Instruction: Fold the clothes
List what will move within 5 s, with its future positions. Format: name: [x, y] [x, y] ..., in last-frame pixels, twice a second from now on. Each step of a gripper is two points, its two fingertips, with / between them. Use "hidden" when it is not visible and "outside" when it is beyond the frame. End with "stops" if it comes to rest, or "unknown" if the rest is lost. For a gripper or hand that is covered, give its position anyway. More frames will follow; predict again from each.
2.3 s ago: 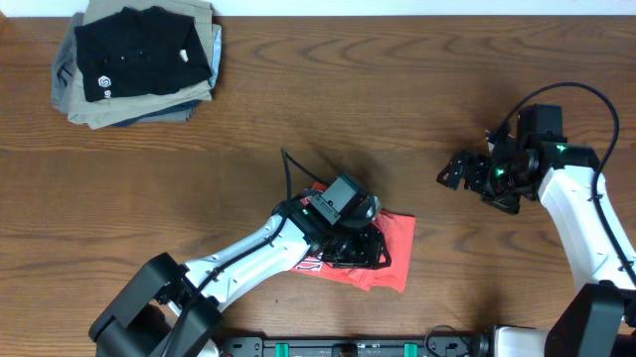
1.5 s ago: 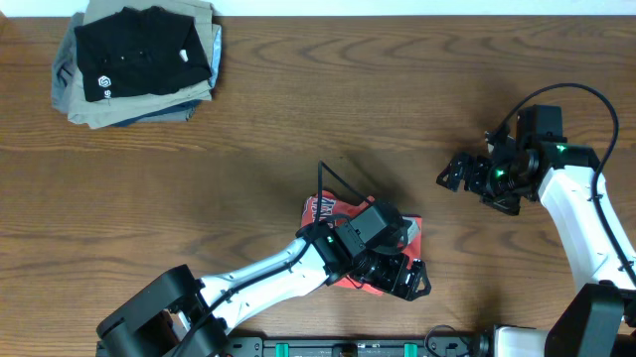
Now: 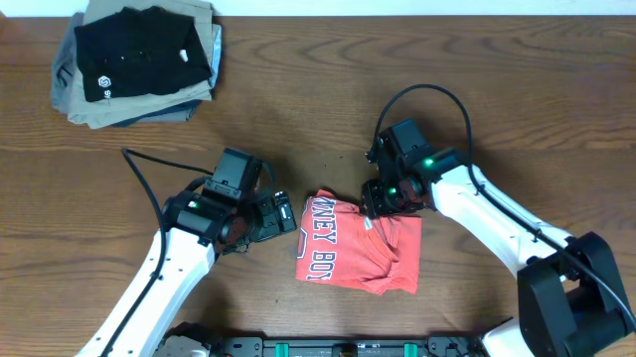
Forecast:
red folded T-shirt with lettering: [359, 244] [384, 239] [392, 239] [403, 247] [409, 250] [409, 250] [414, 256] [418, 262] stops
robot's right gripper: [361, 209]/[379, 207] [410, 210]/[410, 210] [425, 230]/[438, 231] [438, 263]/[438, 263] [436, 243]/[489, 249] [413, 229]/[419, 229] [402, 295]/[403, 295] [421, 301]/[421, 301] [426, 235]/[454, 238] [441, 260]/[441, 260] [453, 283]/[453, 283]

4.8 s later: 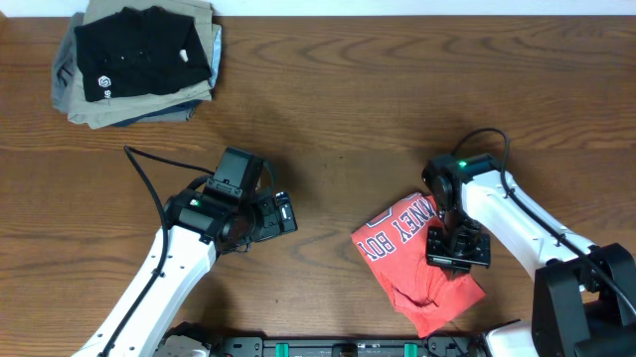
red folded T-shirt with lettering: [418, 262] [418, 262] [418, 262] [420, 262] [426, 262] [432, 263] [389, 228] [336, 187] stops
robot's left gripper: [249, 233]/[295, 220] [255, 219]/[300, 207] [288, 201]/[329, 197] [339, 206]/[365, 207] [375, 241]/[400, 250] [390, 246]/[402, 253] [346, 205]/[352, 205] [228, 171]/[235, 165] [236, 172]/[259, 152] [286, 175]/[314, 169] [288, 178]/[290, 178]
robot's right gripper: [450, 279]/[450, 279] [452, 266]/[452, 266] [493, 191]/[541, 223] [488, 192]/[537, 221] [488, 193]/[537, 222] [487, 197]/[537, 225] [487, 203]/[537, 230] stops

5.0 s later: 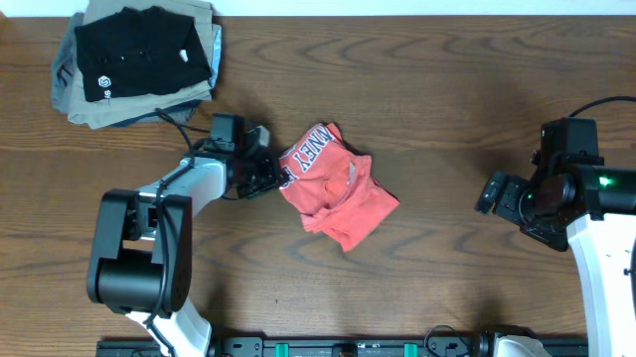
red folded T-shirt with lettering: [337, 186] [274, 163] [248, 159] [248, 159] [248, 159] [264, 161] [268, 163] [237, 99] [208, 59] [196, 40] [203, 30]
robot's left gripper: [287, 178]/[288, 178] [213, 173]/[214, 172] [189, 191]/[206, 158] [166, 160]/[190, 135] [188, 147]/[218, 134] [222, 151]/[229, 149] [225, 147]/[229, 145] [210, 71]/[214, 70] [184, 35]/[189, 35] [165, 16]/[170, 15] [173, 2]/[177, 0]

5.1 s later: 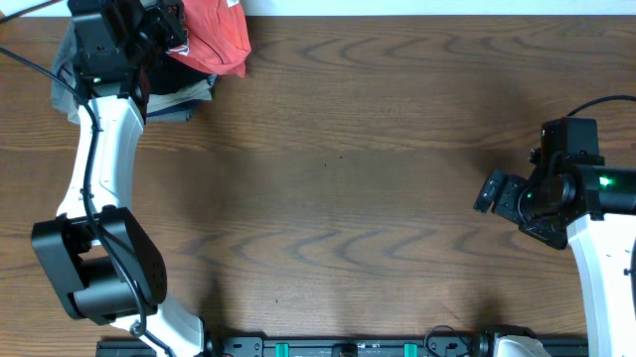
red folded T-shirt with lettering: [206, 28] [181, 34] [168, 47] [154, 60] [154, 60] [156, 60] [154, 61] [151, 61] stops
robot's left gripper: [173, 1]/outside [143, 8]/[147, 6] [119, 41]/[123, 38] [70, 60]/[110, 36] [82, 18]/[85, 16] [116, 56]/[119, 55] [90, 40]/[106, 34] [96, 52]/[139, 28] [118, 159]/[163, 129] [133, 230]/[183, 205] [146, 239]/[193, 213]
robot's right gripper: [481, 201]/[531, 227] [481, 201]/[531, 227] [480, 205]/[531, 230] [477, 204]/[528, 230] [477, 203]/[527, 228] [475, 210]/[525, 236] [475, 211]/[526, 237] [476, 207]/[522, 231] [492, 226]/[542, 249] [493, 243]/[544, 264] [494, 236]/[540, 263]

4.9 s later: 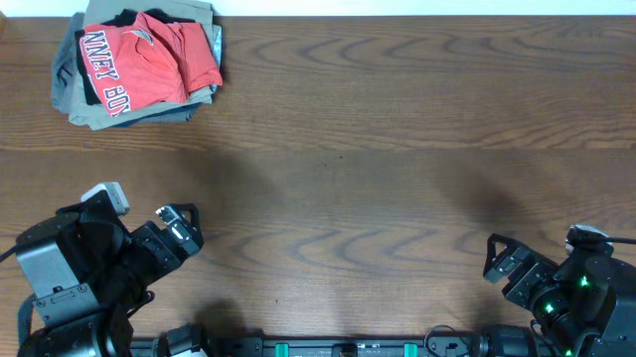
robot's right gripper: [494, 236]/[540, 262] [494, 237]/[539, 265] [486, 240]/[532, 264] [477, 231]/[522, 240] [457, 206]/[498, 208] [450, 200]/[491, 200] [440, 206]/[490, 198] [447, 204]/[499, 197] stops

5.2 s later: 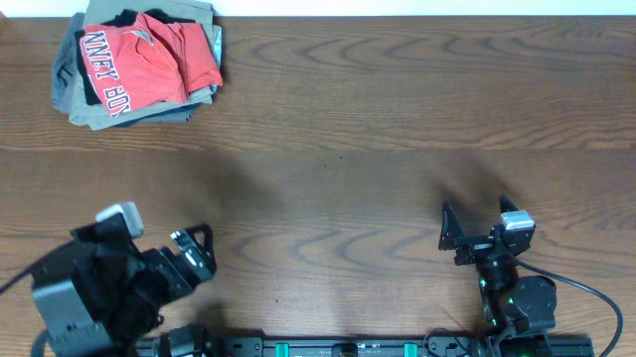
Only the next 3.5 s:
robot's left gripper: [157, 252]/[206, 233] [186, 221]/[234, 221] [195, 203]/[242, 210] [165, 206]/[213, 199] [157, 210]/[205, 199] stops

